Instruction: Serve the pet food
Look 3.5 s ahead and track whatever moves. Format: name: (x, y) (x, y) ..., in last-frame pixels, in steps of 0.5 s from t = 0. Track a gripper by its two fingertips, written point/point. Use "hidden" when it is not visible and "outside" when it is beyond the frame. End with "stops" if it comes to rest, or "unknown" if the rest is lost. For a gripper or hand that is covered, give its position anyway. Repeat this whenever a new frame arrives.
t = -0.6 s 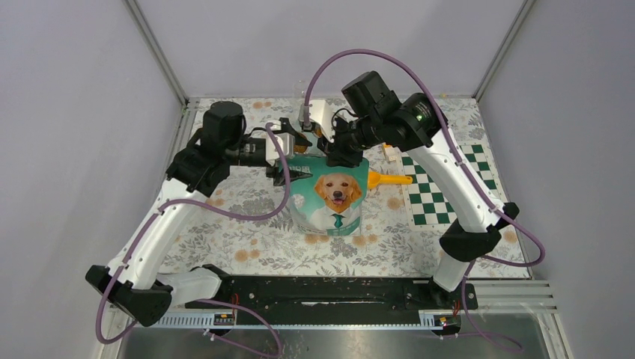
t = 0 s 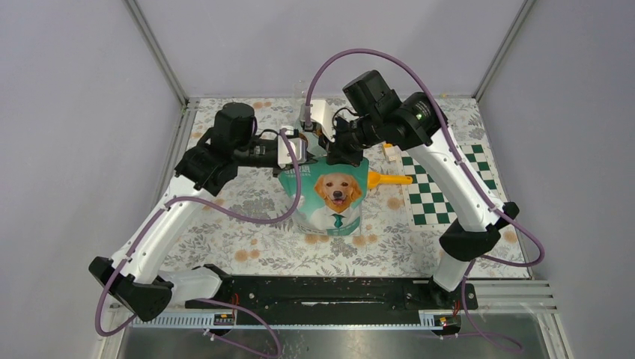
robot's left gripper: (318, 159)/(318, 160) (317, 159)/(317, 160) (312, 157)/(312, 158) (304, 158)/(304, 158) (287, 148)/(289, 158) (225, 127)/(255, 152) (191, 184)/(226, 181) (191, 226)/(221, 217)
robot's right gripper: (329, 161)/(329, 161) (333, 162)/(333, 162) (340, 159)/(340, 159) (363, 158)/(363, 158) (368, 161)/(368, 160) (373, 161)/(386, 144) (440, 150)/(464, 150) (478, 195)/(511, 206)

